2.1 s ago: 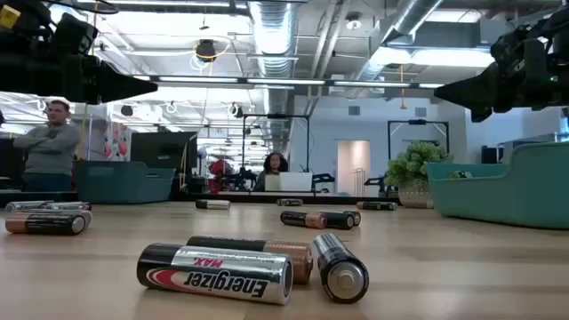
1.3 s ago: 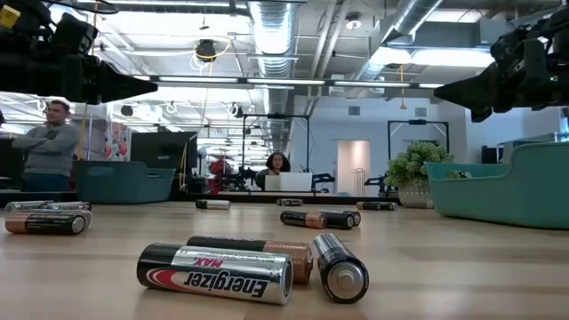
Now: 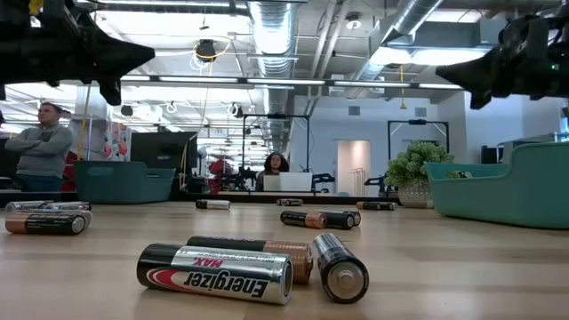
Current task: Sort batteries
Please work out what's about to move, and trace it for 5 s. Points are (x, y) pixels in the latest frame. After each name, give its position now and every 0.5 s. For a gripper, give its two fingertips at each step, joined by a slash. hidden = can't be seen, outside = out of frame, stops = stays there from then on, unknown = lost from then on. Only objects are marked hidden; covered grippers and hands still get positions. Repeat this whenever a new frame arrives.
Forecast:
silver and black battery: (30, 207) (30, 207) (30, 207) (30, 207) (29, 207) (26, 208) (26, 208) (31, 206) (46, 193) (62, 180) (104, 150)
robot's left gripper: (155, 56)/(155, 56) (171, 88)/(170, 84) (159, 106)/(160, 96) (56, 149)/(62, 147) (15, 184)/(24, 188) (13, 211)/(23, 215) (15, 214)/(23, 218) (16, 215)/(19, 216) (24, 207)/(26, 208) (56, 184)/(59, 184) (104, 152)/(107, 151)
robot's right gripper: (438, 71)/(438, 71) (446, 41)/(445, 41) (445, 40)/(445, 40) (451, 24)/(449, 30) stops

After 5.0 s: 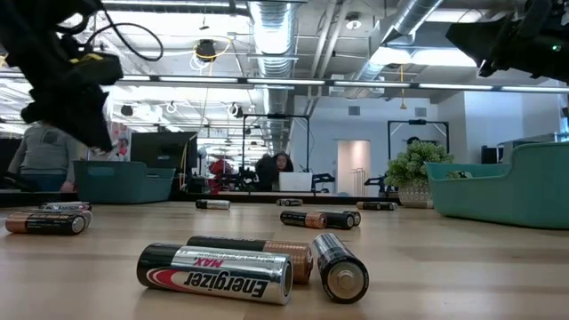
silver and black battery: (107, 148) (132, 128) (135, 127) (135, 127) hidden hidden hidden hidden hidden hidden hidden
robot's left gripper: (107, 150)/(110, 149) (133, 128)/(136, 128) (131, 131)/(134, 131) (125, 132)/(132, 133) (129, 134)/(136, 134) (150, 123)/(154, 120) (105, 135)/(108, 130) (61, 165)/(63, 162) (115, 145)/(116, 139) (160, 146)/(158, 141) (204, 101)/(203, 96)
robot's right gripper: (450, 27)/(447, 34) (450, 27)/(447, 34) (450, 26)/(448, 33) (450, 26)/(448, 33) (450, 26)/(448, 33) (450, 26)/(448, 33) (451, 26)/(448, 32) (453, 21)/(449, 28) (433, 15)/(425, 26) (395, 28)/(384, 40) (356, 94)/(350, 102)

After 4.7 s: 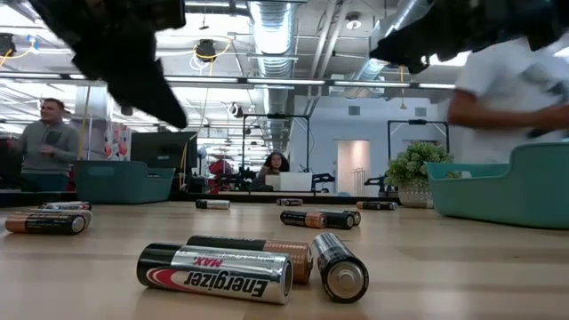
silver and black battery: (338, 217) (338, 217) (338, 217) (338, 217) (338, 217) (324, 198) (294, 163) (252, 110) (221, 84) (189, 87) (176, 91)
robot's left gripper: (186, 123)/(184, 118) (200, 99)/(200, 94) (194, 96)/(192, 90) (194, 95)/(192, 89) (195, 95)/(193, 89) (203, 89)/(203, 84) (209, 65)/(210, 60) (201, 18)/(202, 11) outside outside outside
robot's right gripper: (375, 50)/(367, 60) (343, 125)/(339, 132) (331, 198)/(333, 195) (341, 228)/(342, 222) (348, 231)/(348, 228) (333, 210)/(334, 209) (296, 173)/(298, 173) (249, 108)/(251, 109) (222, 80)/(225, 81) (174, 92)/(177, 94) (169, 99)/(172, 100)

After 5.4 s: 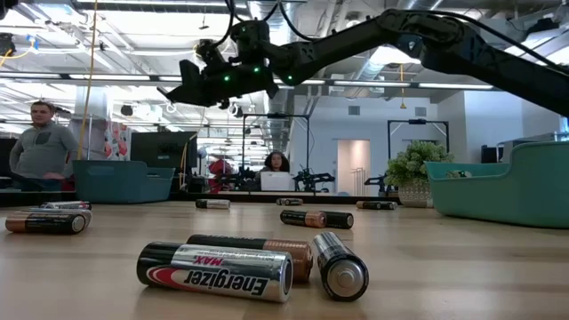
silver and black battery: (165, 94) (160, 90) (158, 85) (166, 83) (164, 103) (159, 118) (158, 120) (159, 118) (159, 120) (159, 125) (159, 131)
robot's right gripper: (166, 93)/(169, 94) (161, 71)/(165, 73) (162, 77)/(165, 79) (168, 85)/(171, 87) (164, 106)/(167, 108) (158, 115)/(161, 117) (161, 113)/(164, 115) (163, 106)/(166, 108) (155, 130)/(158, 132) (153, 143)/(156, 145) (159, 130)/(162, 132)

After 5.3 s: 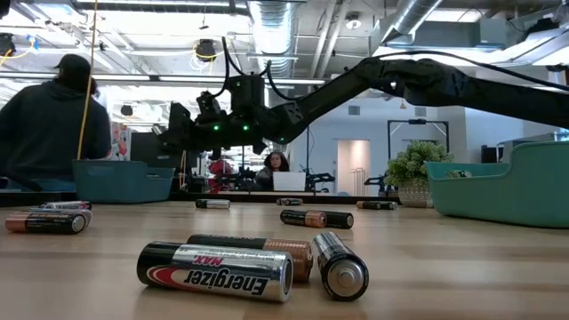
robot's left gripper: outside outside outside outside outside outside (158, 47)/(164, 45) (145, 90)/(152, 91) (143, 107)/(148, 110) (157, 125)/(161, 125) (156, 136)/(159, 138)
robot's right gripper: (159, 135)/(162, 137) (162, 135)/(165, 137) (153, 135)/(156, 136) (153, 146)/(156, 148) (153, 145)/(155, 146) stops

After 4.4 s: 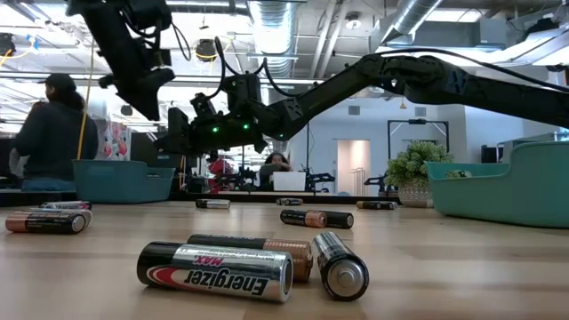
silver and black battery: (155, 140) (155, 140) (153, 140) (151, 142) (156, 136) (156, 133) (151, 135) (146, 137) (156, 133) (162, 127) (169, 103)
robot's left gripper: (153, 120)/(158, 121) (156, 135)/(159, 137) (149, 132)/(149, 137) (144, 135)/(138, 142) (135, 120)/(132, 127) (133, 113)/(132, 118) (130, 115)/(128, 120) (130, 115)/(129, 120) (132, 114)/(131, 120) (136, 112)/(136, 118) (150, 83)/(153, 87)
robot's right gripper: (154, 141)/(156, 142) (154, 142)/(156, 143) (154, 142)/(155, 143) (153, 143)/(155, 144) (156, 140)/(158, 142) (156, 126)/(158, 127) (151, 137)/(153, 137) (147, 140)/(149, 140) (159, 136)/(162, 137) (162, 124)/(165, 126) (172, 106)/(174, 108)

